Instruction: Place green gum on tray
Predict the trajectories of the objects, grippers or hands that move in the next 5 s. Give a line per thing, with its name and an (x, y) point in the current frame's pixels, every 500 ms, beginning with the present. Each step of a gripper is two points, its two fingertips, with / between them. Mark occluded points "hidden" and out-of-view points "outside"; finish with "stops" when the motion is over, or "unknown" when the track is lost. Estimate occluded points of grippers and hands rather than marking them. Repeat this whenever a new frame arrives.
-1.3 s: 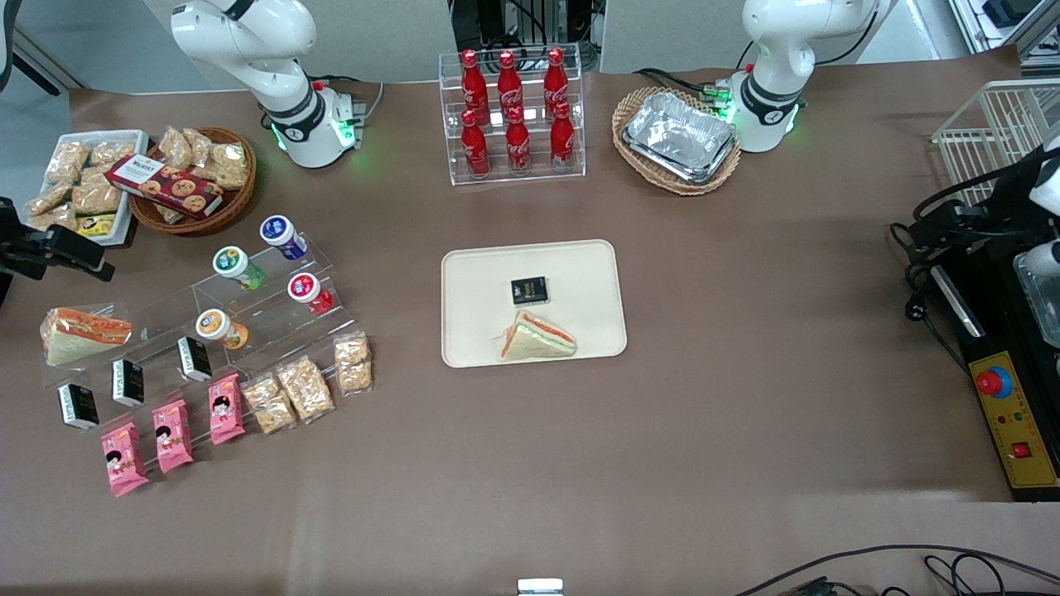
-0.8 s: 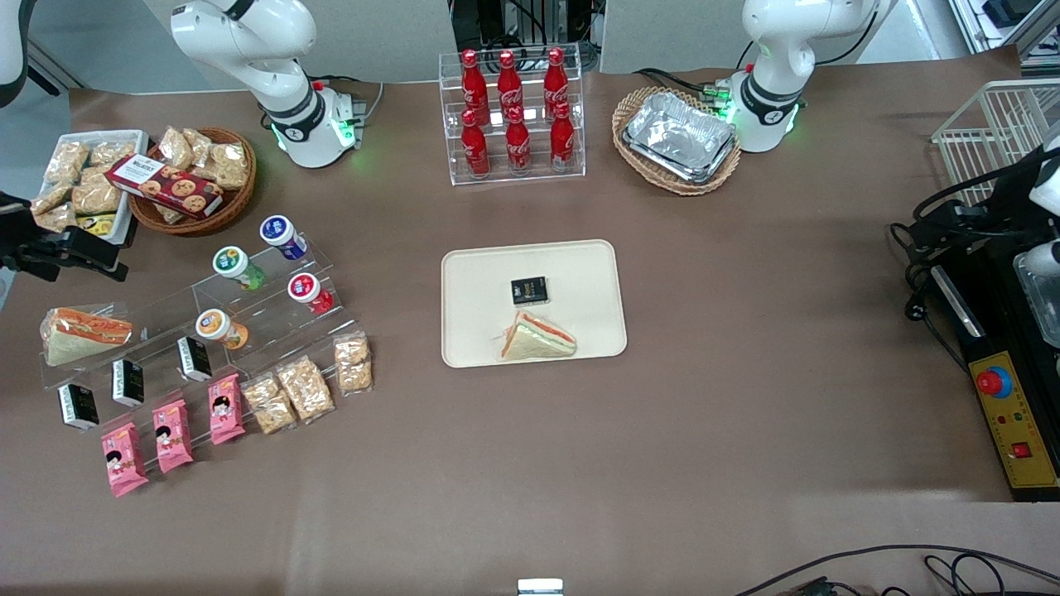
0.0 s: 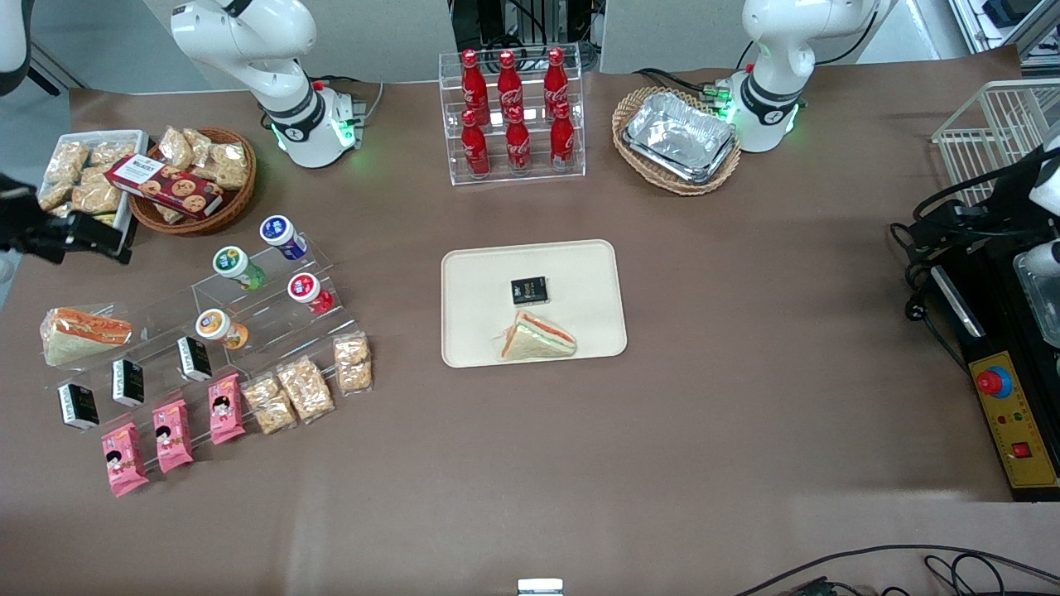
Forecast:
green gum bottle: (237, 267) (237, 267) (237, 267) (237, 267) (237, 267) (237, 267) (237, 267) (233, 265) (229, 262) (212, 252) (209, 227)
gripper: (68, 258)/(128, 258) (109, 204)/(164, 202) (137, 224)/(190, 223) (187, 254)/(234, 255) (201, 267)/(245, 270) (203, 268)/(248, 272) (210, 269)/(252, 272) (223, 271)/(253, 274) (227, 271)/(253, 274) (193, 252)/(222, 254) (165, 220)/(199, 220)

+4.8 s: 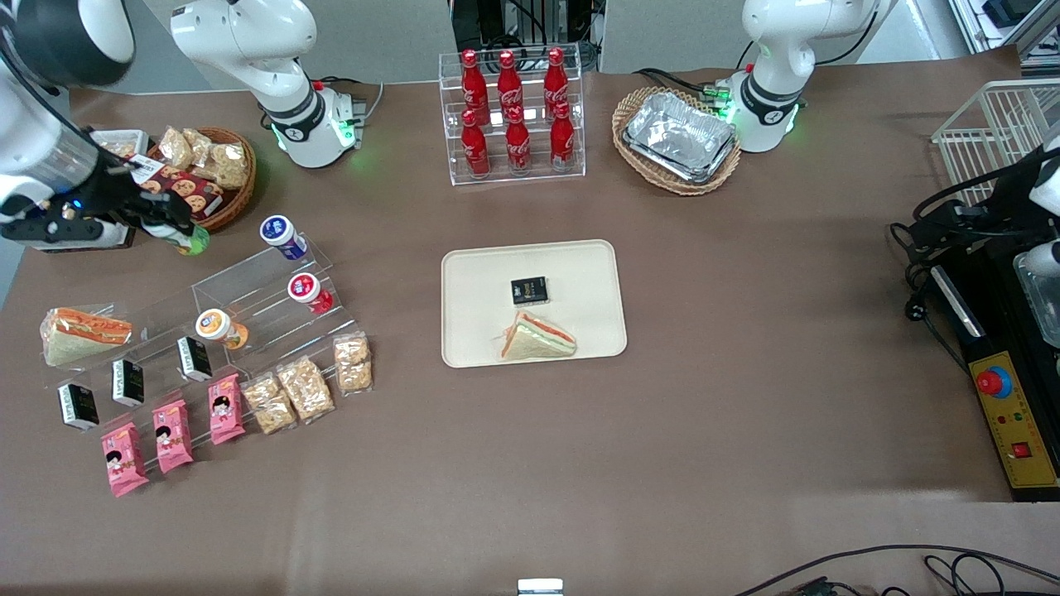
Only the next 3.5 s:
green gum bottle: (182, 233) (248, 217) (364, 218) (450, 254) (469, 273) stops
gripper: (159, 231)/(191, 231) (219, 210)/(253, 211) (353, 207)/(385, 211) (439, 243)/(467, 247) (457, 270)/(482, 273) (458, 278)/(484, 280) (445, 279)/(486, 280) (422, 275)/(469, 278)

